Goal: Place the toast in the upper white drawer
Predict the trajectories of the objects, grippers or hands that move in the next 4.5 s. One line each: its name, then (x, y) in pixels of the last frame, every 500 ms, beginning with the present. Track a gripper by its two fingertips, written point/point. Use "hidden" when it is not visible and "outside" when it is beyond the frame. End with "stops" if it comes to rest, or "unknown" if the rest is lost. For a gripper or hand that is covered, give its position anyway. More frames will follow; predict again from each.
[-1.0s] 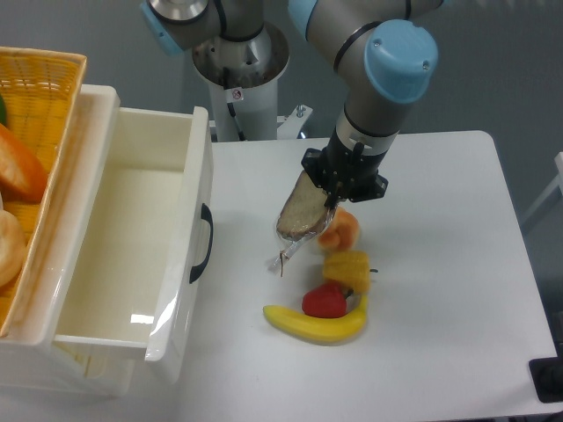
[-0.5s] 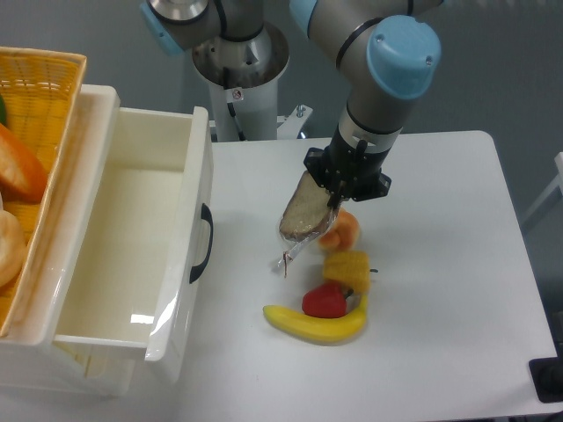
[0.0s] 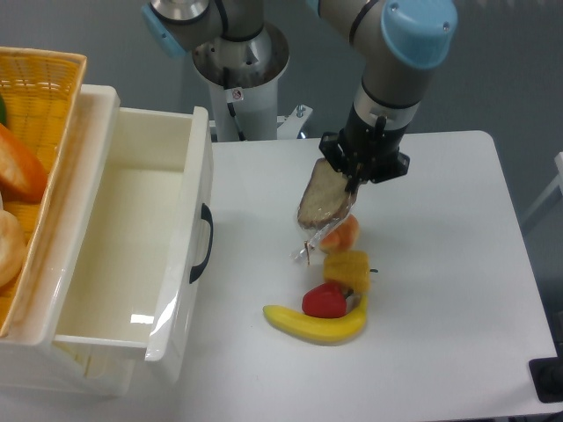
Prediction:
plastic-wrapped toast slice: (326, 195) (317, 170) (286, 153) (255, 139) (216, 145) (185, 159) (163, 186) (148, 227) (109, 250) (109, 250)
gripper: (353, 194)/(353, 194) (344, 166)/(344, 166) (311, 145)/(311, 145) (284, 127)/(284, 127) (245, 134)/(245, 134) (214, 148)/(214, 148) (190, 180)/(190, 180) (210, 188)/(172, 179) (226, 185)/(166, 169) (261, 196)/(201, 181)

